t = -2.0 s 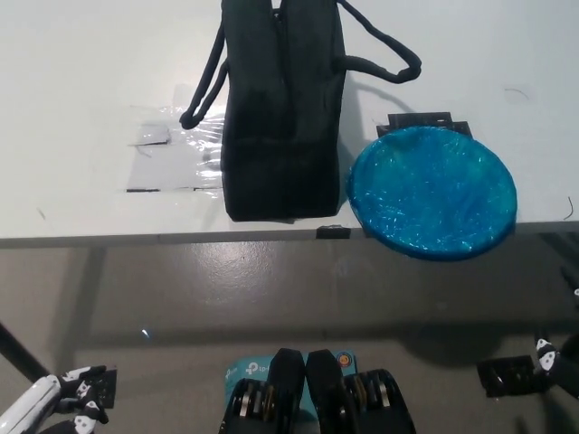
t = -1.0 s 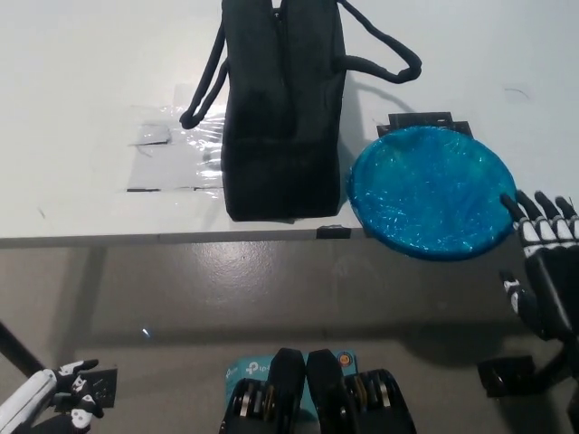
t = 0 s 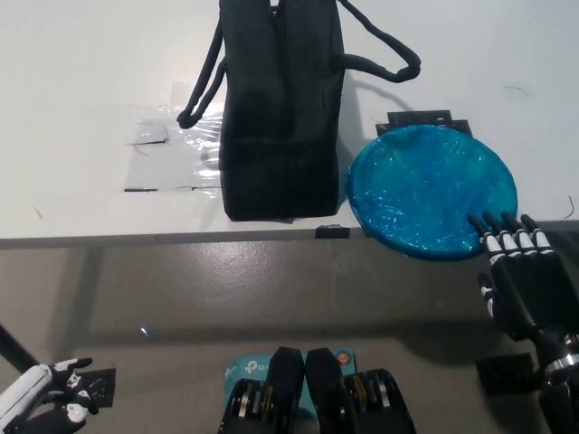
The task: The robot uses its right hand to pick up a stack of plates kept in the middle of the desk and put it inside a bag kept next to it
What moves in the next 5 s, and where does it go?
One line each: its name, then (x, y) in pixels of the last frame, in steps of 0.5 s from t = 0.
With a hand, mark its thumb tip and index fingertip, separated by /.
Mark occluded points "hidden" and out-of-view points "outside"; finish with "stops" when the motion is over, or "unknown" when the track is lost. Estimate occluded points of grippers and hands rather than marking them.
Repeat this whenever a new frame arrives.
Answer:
blue wrapped stack of plates: (432, 193) (432, 189) (427, 177) (424, 171) (423, 164) (429, 164) (437, 168) (440, 172) stops
left robot hand: (97, 411)/(91, 361) (100, 404)/(96, 357) (100, 391)/(99, 347) (100, 391)/(101, 349) (100, 388)/(103, 348) (100, 384)/(102, 344) (98, 385)/(101, 346) (100, 389)/(107, 357) (104, 389)/(109, 358) (104, 375)/(112, 351) (106, 371)/(115, 351)
right robot hand: (481, 274)/(470, 218) (474, 256)/(458, 202) (478, 243)/(460, 193) (470, 236)/(454, 184) (456, 225)/(445, 177) (448, 215)/(442, 186) (446, 214)/(443, 192) (430, 234)/(428, 163) (434, 248)/(436, 156) (452, 248)/(455, 184) (459, 242)/(460, 189)

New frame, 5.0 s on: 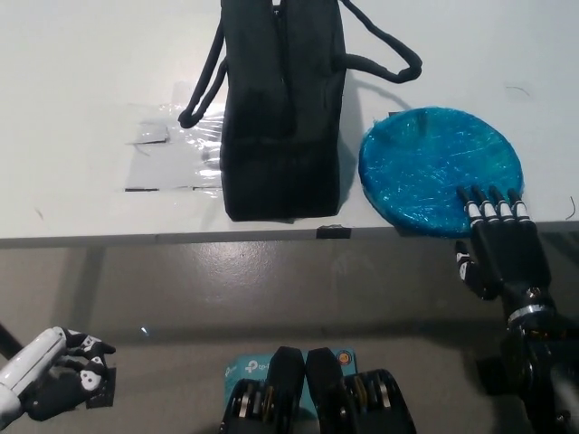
blue wrapped stack of plates: (441, 172) (443, 157) (439, 146) (469, 124) (529, 110) (537, 69) (488, 0) (410, 0) (356, 9) (320, 17) (287, 44)
left robot hand: (106, 371)/(115, 351) (106, 371)/(116, 354) (104, 369)/(114, 349) (106, 369)/(114, 348) (109, 374)/(119, 355) (107, 380)/(117, 362) (106, 379)/(115, 361) (105, 375)/(114, 359) (109, 377)/(116, 357) (115, 381)/(121, 356) (123, 380)/(129, 356)
right robot hand: (459, 242)/(460, 189) (464, 215)/(463, 175) (453, 198)/(454, 159) (482, 162)/(494, 132) (551, 138)/(561, 118) (577, 79)/(577, 68) (541, 0)/(543, 0) (447, 0)/(452, 0) (387, 0)/(397, 0) (347, 0)/(358, 0) (304, 4)/(323, 1)

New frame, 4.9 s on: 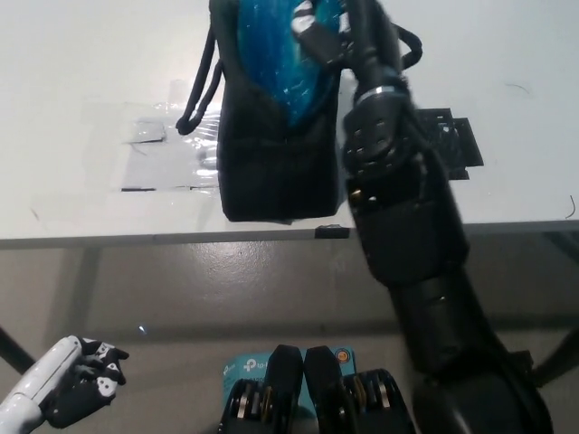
blue wrapped stack of plates: (289, 43) (273, 50) (282, 55) (302, 58) (292, 57) (290, 57) (297, 58) (301, 58) (296, 59) stops
black fabric bag: (278, 99) (275, 104) (280, 104) (290, 101) (284, 102) (284, 101) (288, 100) (292, 99) (288, 100) stops
left robot hand: (123, 380)/(128, 355) (126, 381)/(131, 357) (127, 384)/(133, 358) (130, 385)/(135, 357) (132, 386)/(138, 356) (134, 388)/(139, 356) (137, 391)/(142, 359) (138, 397)/(143, 365) (138, 401)/(143, 371) (137, 402)/(143, 372) (133, 411)/(137, 376)
right robot hand: (310, 0)/(330, 0) (266, 33)/(279, 5) (276, 32)/(294, 5) (308, 25)/(330, 9) (289, 38)/(312, 15) (275, 67)/(308, 6) (323, 59)/(364, 0) (492, 19)/(529, 6) (546, 145)/(573, 96) (526, 352)/(552, 305) (520, 366)/(537, 329)

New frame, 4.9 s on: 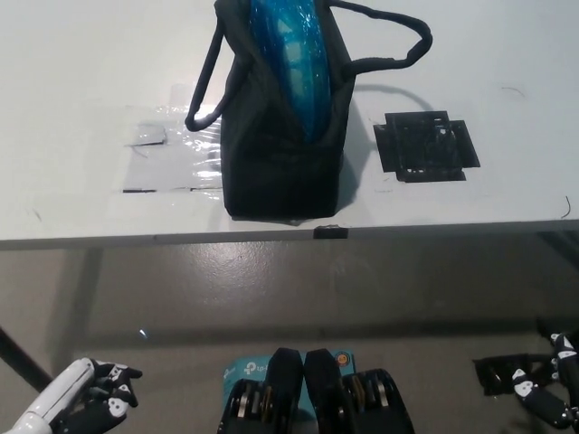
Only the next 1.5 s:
left robot hand: (137, 404)/(142, 374) (122, 429)/(124, 381) (117, 432)/(119, 396) (111, 432)/(105, 416)
right robot hand: (515, 366)/(538, 325) (533, 365)/(532, 341) (539, 359)/(531, 342) (535, 362)/(525, 350)

